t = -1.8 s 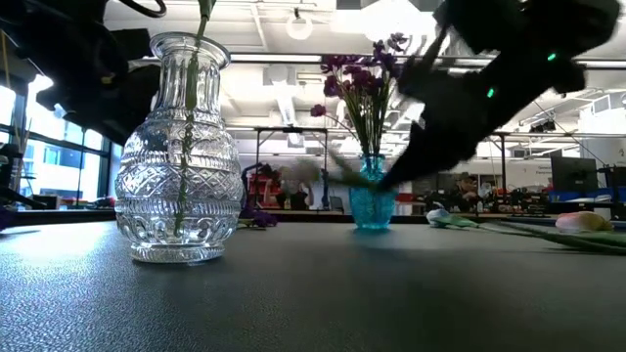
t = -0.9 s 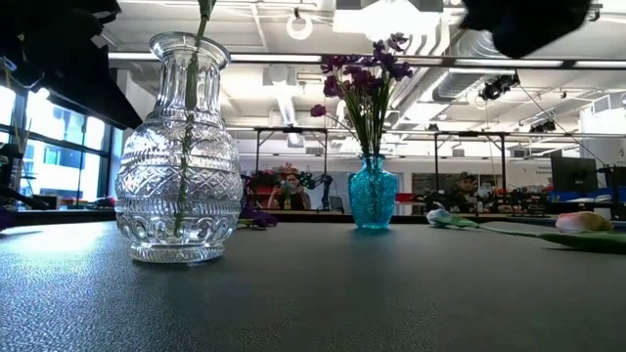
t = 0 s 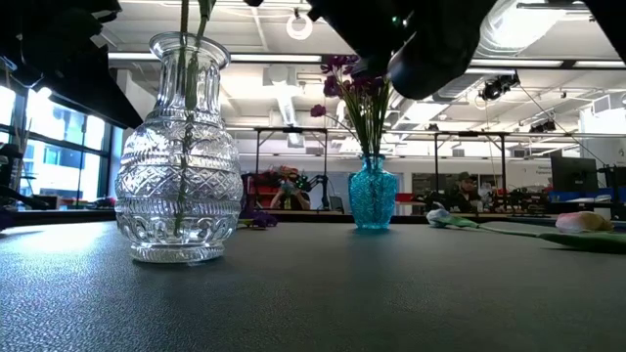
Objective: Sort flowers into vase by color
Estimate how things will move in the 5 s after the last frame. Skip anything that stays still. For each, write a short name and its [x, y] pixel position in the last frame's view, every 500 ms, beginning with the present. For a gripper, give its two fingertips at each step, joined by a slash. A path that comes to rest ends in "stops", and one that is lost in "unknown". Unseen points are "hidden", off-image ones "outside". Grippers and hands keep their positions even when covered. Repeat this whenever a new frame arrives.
pale tulip with green stem: [183, 34] [175, 59] stops
purple flower bunch: [248, 217] [248, 217] [248, 217] [248, 217] [248, 217] [247, 217] [245, 216] [245, 216] [245, 216] [247, 201] [247, 164]
left gripper: [143, 124]/[135, 128] [138, 122]/[130, 127] [126, 115]/[117, 121] [139, 143]/[117, 151] [154, 178]/[125, 183] [173, 192]/[145, 195] [193, 200]/[167, 202] [192, 206]/[166, 207] [180, 211]/[156, 212] [181, 201]/[174, 202] [195, 162]/[188, 164]
right gripper: outside outside outside [385, 111]/[389, 116] [399, 144]/[403, 148] [388, 139]/[393, 144] [370, 124]/[376, 128] [364, 114]/[370, 120] [365, 110]/[369, 116] [363, 90]/[368, 96] [369, 44]/[374, 51]

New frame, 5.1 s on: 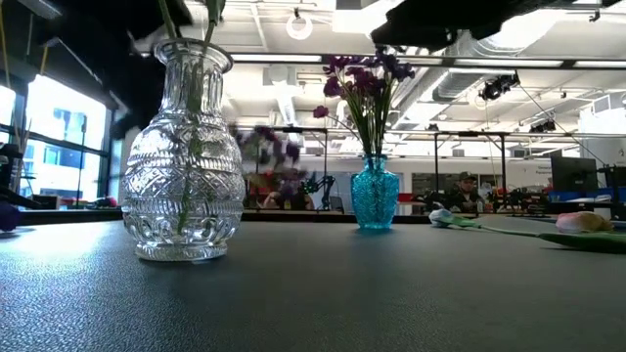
purple flower bunch: [246, 156] [240, 12] hidden hidden hidden hidden hidden hidden hidden [371, 73] [377, 67]
left gripper: [198, 154]/[191, 156] [213, 18]/[205, 21] outside outside outside outside outside outside outside outside outside
right gripper: [370, 35]/[375, 42] [331, 7]/[330, 26] outside outside outside outside outside outside outside [352, 100]/[357, 106] [358, 78]/[363, 84]

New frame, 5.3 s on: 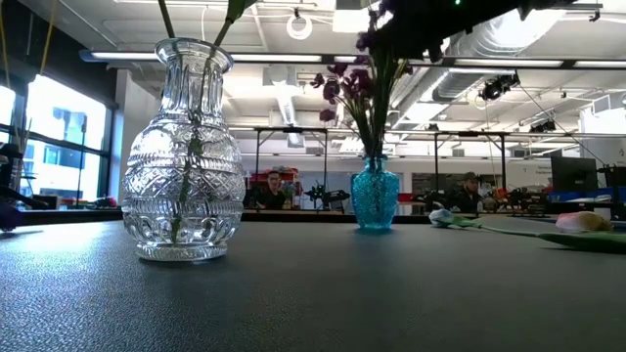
purple flower bunch: [381, 59] [379, 61] [378, 68] [374, 65] [372, 62] [372, 55] [372, 62] [375, 66] [368, 63] stops
right gripper: [368, 46]/[373, 53] [348, 55]/[352, 62] [346, 66]/[351, 72] [347, 42]/[355, 47] [352, 20]/[362, 23] outside [360, 27]/[372, 31] [365, 35]/[376, 39] [362, 26]/[374, 29] [358, 16]/[370, 18] [358, 21]/[371, 23]

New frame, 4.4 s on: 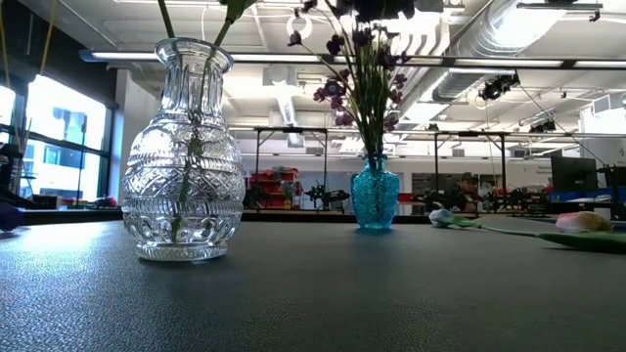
purple flower bunch: [360, 59] [363, 60] [366, 62] [368, 66] [368, 76] [369, 86] [367, 86] [359, 88] [347, 88] [349, 89] [355, 93]
left gripper: outside outside outside [371, 53]/[362, 57] [370, 64]/[362, 67] [368, 74]/[362, 76] [366, 73]/[360, 75] [355, 63]/[350, 65] [338, 51]/[330, 54] [338, 27]/[323, 34] outside
right gripper: [358, 16]/[370, 18] [358, 20]/[370, 22] [358, 24]/[371, 26] [358, 27]/[372, 29] outside outside outside [394, 95]/[401, 100] [358, 93]/[367, 99] [344, 91]/[354, 97] [365, 73]/[374, 83]

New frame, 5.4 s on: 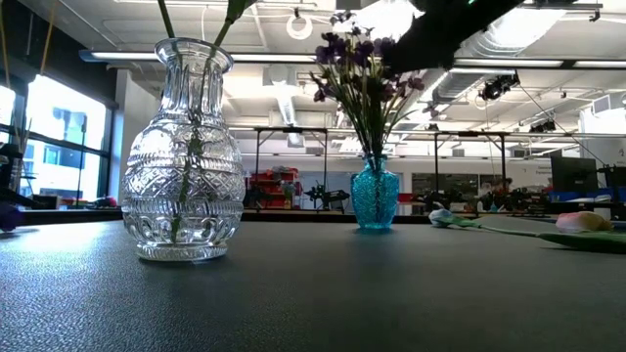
pink tulip with green stem: [591, 232] [591, 232] [591, 232] [592, 231] [579, 211] [514, 85] hidden hidden hidden [184, 44] [195, 60]
right gripper: [381, 59]/[390, 71] [442, 65]/[442, 77] [606, 129]/[620, 137] outside outside [522, 71]/[532, 74] outside outside outside outside outside

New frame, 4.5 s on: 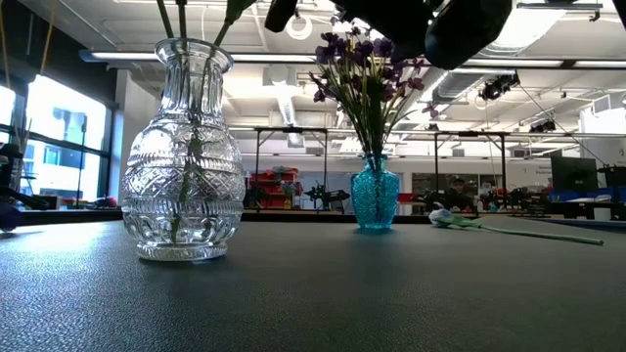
pink tulip with green stem: [184, 44] [195, 60] [206, 75] stops
purple flower bunch: [8, 218] [8, 218] [8, 218] [8, 218] [8, 218] [8, 218] [15, 212] [21, 206] [61, 158] [148, 57] [232, 11]
right gripper: outside outside [471, 154]/[488, 151] [449, 159]/[466, 157] [421, 165]/[438, 166] [394, 170]/[410, 174] [392, 167]/[407, 171] [389, 165]/[404, 168] [394, 145]/[405, 149] [398, 92]/[402, 97] [365, 36]/[369, 43]

